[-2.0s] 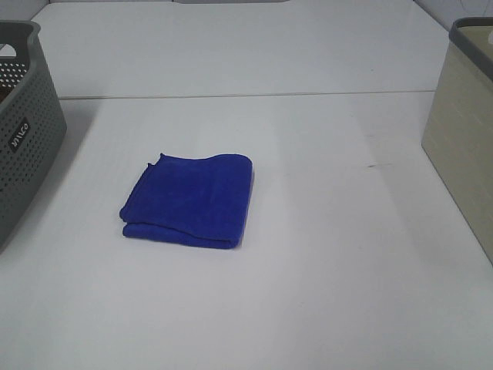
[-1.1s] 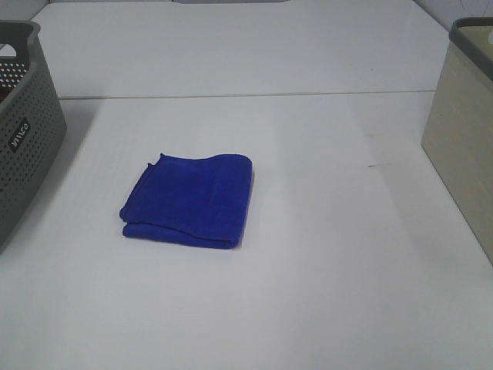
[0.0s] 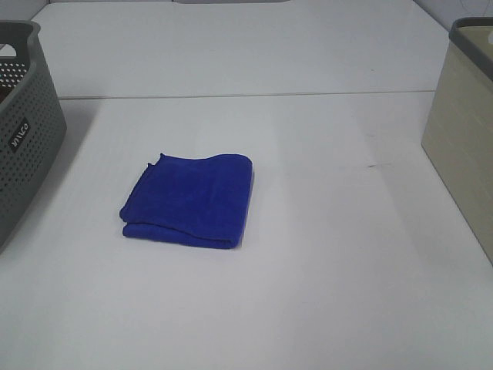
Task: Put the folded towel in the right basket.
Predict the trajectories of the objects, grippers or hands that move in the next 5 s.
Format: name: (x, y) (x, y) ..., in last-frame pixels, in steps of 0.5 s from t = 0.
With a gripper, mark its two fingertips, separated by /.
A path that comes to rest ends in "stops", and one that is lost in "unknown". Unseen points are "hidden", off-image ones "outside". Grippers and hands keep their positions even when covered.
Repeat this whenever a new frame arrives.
folded blue towel: (190, 200) (190, 200) (190, 200) (190, 200) (190, 200) (190, 200) (190, 200) (190, 200) (190, 200) (131, 199) (114, 202)
black robot gripper: outside outside outside outside outside (305, 106)/(374, 136) (270, 152)/(332, 184) (235, 175)/(288, 208) (204, 180)/(256, 211) (159, 198)/(175, 207) (149, 205)/(155, 208)

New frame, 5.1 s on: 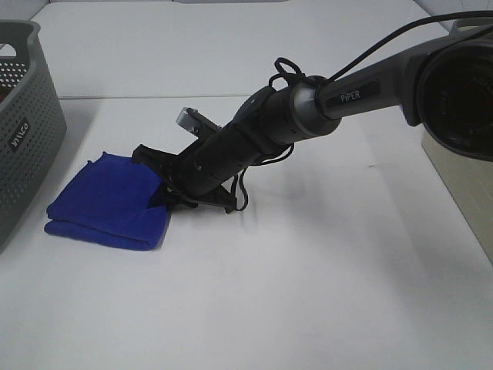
folded blue towel: (113, 202) (223, 112) (414, 18) hidden hidden hidden hidden hidden hidden hidden hidden
black robot gripper: (149, 206)/(154, 208) (209, 79)/(214, 83) outside outside outside outside outside outside outside outside outside

